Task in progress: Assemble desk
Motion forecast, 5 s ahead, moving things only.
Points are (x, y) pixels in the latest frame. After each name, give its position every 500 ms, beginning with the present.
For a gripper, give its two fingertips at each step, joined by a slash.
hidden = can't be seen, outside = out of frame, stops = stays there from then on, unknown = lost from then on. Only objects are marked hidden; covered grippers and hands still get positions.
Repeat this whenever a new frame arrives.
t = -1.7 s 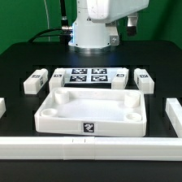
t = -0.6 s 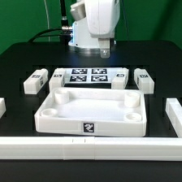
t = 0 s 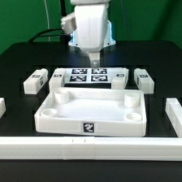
white desk top: (91, 111) (91, 111) (91, 111) (91, 111) (91, 111) (94, 112) (112, 117) (120, 120) (121, 121) stops
gripper: (97, 65)/(99, 57) (84, 91)/(88, 80) (82, 103)/(87, 90) (83, 100)/(86, 92) (84, 96)/(85, 95) (84, 96)/(85, 95) (95, 103)/(95, 101) (102, 106)/(102, 105) (103, 107)/(104, 102) (105, 95)/(110, 84) (125, 83)/(139, 74)

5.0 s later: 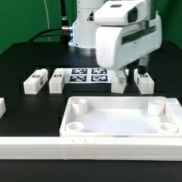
gripper: (125, 83)/(139, 74) (129, 84)/(144, 75) (130, 83)/(156, 78) (133, 83)/(161, 79) (137, 76)/(164, 74) (134, 77)/(161, 75) (131, 80)/(158, 79) (133, 85)/(159, 84) (135, 89)/(161, 87) (143, 88)/(154, 88) (142, 83)/(154, 82)

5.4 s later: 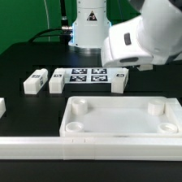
white desk leg: (143, 61) (144, 65) (147, 63) (149, 67) (157, 64) (165, 68) (168, 74) (170, 80) (172, 89) (173, 96) (172, 98)
gripper: (139, 64)/(152, 63) (139, 69)/(152, 67) (144, 58)/(158, 56) (144, 53)/(160, 51) (149, 46)/(166, 44) (156, 42)/(174, 39) (162, 48)/(179, 46) (165, 54)/outside (167, 63)/outside (169, 70)/outside (168, 74)/outside

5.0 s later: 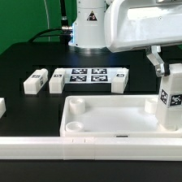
gripper: (168, 74)/outside (162, 75)/outside (154, 70)/outside (151, 59)/outside (154, 66)/outside (154, 72)/outside (151, 76)/outside (155, 81)/outside (163, 79)/(180, 76) (162, 79)/(180, 77) (162, 77)/(180, 79)

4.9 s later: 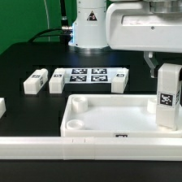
gripper: (162, 77)/(180, 79) (166, 76)/(180, 81) (171, 76)/outside (162, 75)/outside (158, 78)/outside (158, 81)/outside (156, 83)/outside (166, 81)/outside (164, 81)/outside (164, 81)/outside (166, 80)/(180, 84)

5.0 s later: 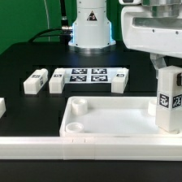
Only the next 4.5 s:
gripper: (166, 80)/(180, 84) (164, 78)/outside (156, 78)/outside (152, 81)/outside (153, 84)/outside (163, 82)/outside (166, 81)/(180, 78) (163, 82)/(180, 81) (162, 81)/(180, 82) (161, 81)/(178, 83)

